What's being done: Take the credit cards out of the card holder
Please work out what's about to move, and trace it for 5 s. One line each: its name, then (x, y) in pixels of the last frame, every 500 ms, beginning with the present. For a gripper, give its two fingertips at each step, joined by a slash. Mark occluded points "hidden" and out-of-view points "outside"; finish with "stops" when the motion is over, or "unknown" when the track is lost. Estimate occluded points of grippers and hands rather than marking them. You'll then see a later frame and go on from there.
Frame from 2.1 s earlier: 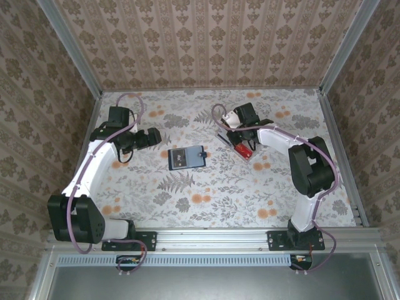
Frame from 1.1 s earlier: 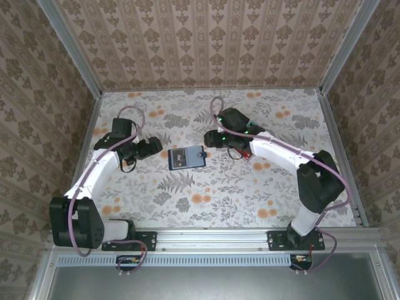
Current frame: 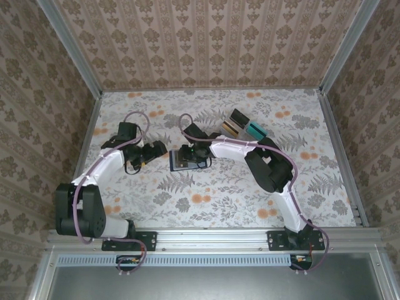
dark blue card holder: (188, 159) (190, 161) (193, 163) stops
black VIP card: (181, 159) (183, 162) (185, 164) (188, 166) (188, 166) (188, 166) (189, 165) (189, 165) (190, 164) (190, 164) (198, 156)
robot's left gripper: (147, 162)/(164, 153) (166, 165)/(178, 158) (177, 163)/(182, 161) stops
robot's right gripper: (182, 159)/(189, 159) (189, 163)/(196, 165) (192, 159)/(198, 161) (191, 162)/(196, 163) (191, 164)/(196, 165) (191, 164)/(195, 165) (193, 163)/(194, 163) (191, 163)/(193, 164) (191, 163)/(192, 163) (195, 161)/(195, 161) (202, 159)/(203, 159)

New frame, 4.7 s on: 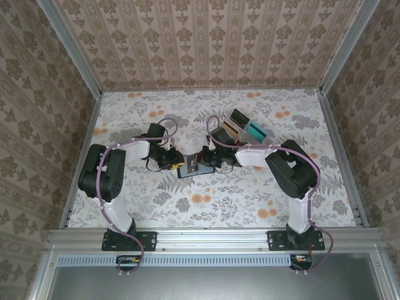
black VIP card: (193, 163) (202, 150) (211, 137) (205, 127) (203, 123) (201, 121) (211, 119) (229, 111) (237, 109) (241, 115) (239, 117)
robot's left gripper: (180, 166)/(183, 163) (179, 165)/(183, 162) (183, 144)/(192, 138) (195, 129)/(200, 124) (200, 122)/(200, 122) (197, 121)/(197, 121) (180, 132)/(187, 124) (153, 147)/(168, 136) (153, 149)/(167, 138) (156, 151)/(170, 140) (158, 152)/(172, 141)
robot's right gripper: (197, 160)/(198, 161) (209, 155)/(209, 155) (216, 136)/(217, 136) (211, 126)/(211, 126) (208, 122)/(209, 124) (205, 125)/(205, 126) (209, 127)/(209, 127) (236, 114)/(237, 114) (242, 111)/(243, 111) (247, 116)/(247, 116) (241, 120)/(245, 117)

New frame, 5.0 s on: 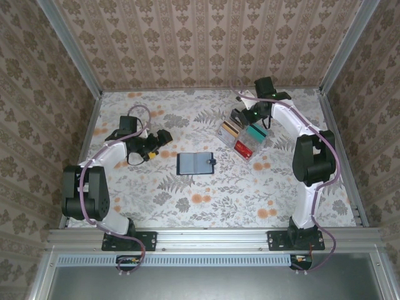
robot's left gripper: (158, 152)/(172, 141) (158, 153)/(171, 141) (146, 153)/(161, 141) (145, 156)/(159, 144) (149, 155)/(163, 144) (170, 160)/(177, 155) (178, 161)/(183, 158) (184, 158)/(184, 157) (191, 155)/(191, 155) (185, 152)/(190, 148) (134, 133)/(152, 124)
robot's right gripper: (241, 120)/(245, 117) (242, 113)/(254, 111) (205, 151)/(219, 149) (187, 165)/(199, 163) (195, 167)/(203, 166) (198, 167)/(204, 166) (199, 167)/(204, 166) (200, 166)/(204, 166) (199, 165)/(202, 165) (197, 156)/(208, 156) (241, 128)/(265, 130)

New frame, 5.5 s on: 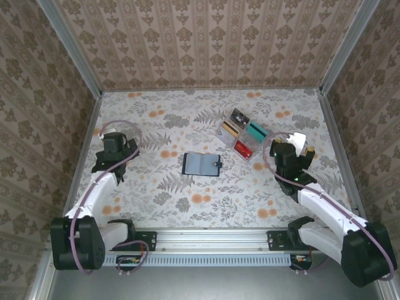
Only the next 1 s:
robot's left gripper: (107, 153)/(129, 145) (115, 150)/(137, 147) (121, 145)/(142, 145)
robot's right gripper: (281, 142)/(306, 149) (273, 141)/(296, 144) (272, 141)/(294, 143)

